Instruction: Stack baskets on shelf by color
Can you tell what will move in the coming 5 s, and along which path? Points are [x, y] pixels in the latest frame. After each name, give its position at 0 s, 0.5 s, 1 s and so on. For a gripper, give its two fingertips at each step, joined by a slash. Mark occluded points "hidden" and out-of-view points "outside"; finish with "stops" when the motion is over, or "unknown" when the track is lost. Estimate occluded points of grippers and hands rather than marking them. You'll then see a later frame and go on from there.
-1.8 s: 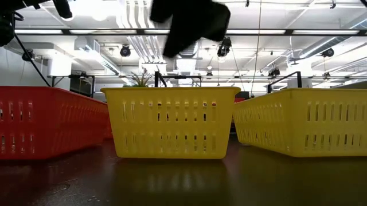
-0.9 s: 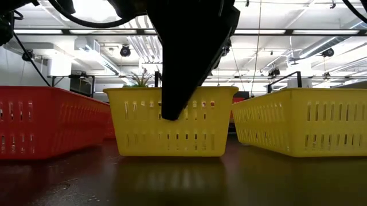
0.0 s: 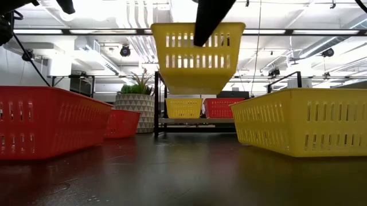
yellow slotted basket: [197, 57] [198, 36] [196, 54] [186, 68] [183, 79] [182, 87] [184, 93] [184, 94] [184, 97] [183, 106] [183, 106]
right gripper: [198, 45]/[200, 44] [199, 25]/[201, 25] [195, 48]/[197, 47] [186, 62]/[188, 61] [182, 74]/[184, 73] [182, 83]/[183, 82] [183, 89]/[185, 88] [183, 90]/[185, 89] [184, 88]/[186, 87] [184, 84]/[187, 83] [178, 69]/[182, 68]

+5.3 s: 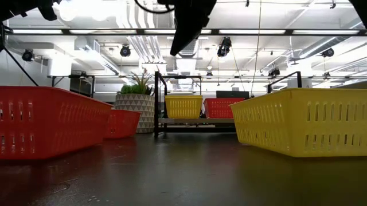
right gripper: [173, 55]/[177, 53] [172, 49]/[176, 47] [179, 54]/[182, 53] [183, 42]/[185, 42] [183, 40]/[185, 42] [181, 43]/[184, 45] [181, 46]/[183, 47] [182, 47]/[184, 49] [182, 50]/[184, 52] [182, 62]/[182, 61] [181, 71]/[178, 67]

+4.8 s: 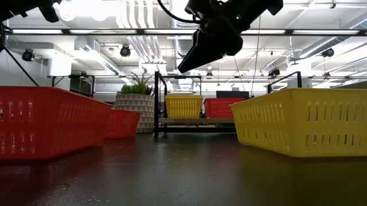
red slotted basket: [107, 123] [107, 123] [107, 123] [107, 123] [107, 123] [106, 123] [106, 122] [106, 113] [112, 80] [175, 54] [224, 56]
right gripper: [181, 72]/[179, 68] [179, 69]/[176, 66] [158, 68]/[154, 64] [143, 75]/[139, 69] [124, 113]/[120, 104] [116, 126]/[114, 112] [115, 126]/[115, 118] [115, 117]/[115, 112] [116, 76]/[118, 72] [165, 50]/[168, 47] [205, 54]/[208, 53]

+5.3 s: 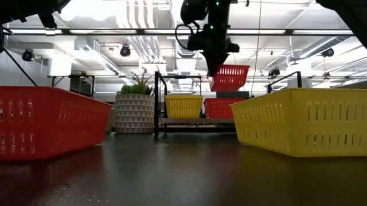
red slotted basket: [229, 78] [222, 89] [222, 94] [222, 99] [222, 104] stops
right gripper: [210, 77]/[213, 76] [204, 88]/[206, 87] [204, 89]/[208, 88] [203, 83]/[208, 82] [200, 48]/[206, 49] [210, 12]/[213, 20] [293, 34]/[271, 27] [336, 61]/[316, 46] [361, 89]/[335, 89] [348, 96]/[322, 100] outside

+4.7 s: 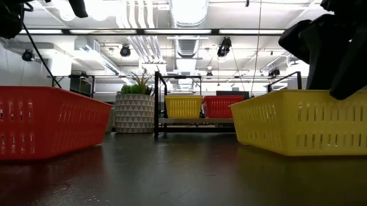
grey bin with handles: [358, 114] [358, 114] [358, 114] [358, 114] [358, 114] [358, 114] [358, 114] [358, 114] [358, 114] [356, 102] [339, 52]

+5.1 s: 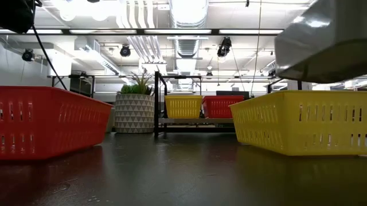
grey bin with handles: [334, 40] [288, 48] [253, 57] [262, 70] [267, 90] [266, 97] [266, 100] [265, 104] stops
right gripper: outside outside [256, 46]/[258, 44] [262, 56]/[265, 54] [268, 77]/[270, 75] [268, 85]/[270, 84] [270, 88]/[272, 87] [271, 85]/[274, 83] [259, 54]/[262, 53] [236, 21]/[240, 24] [259, 18]/[260, 25]

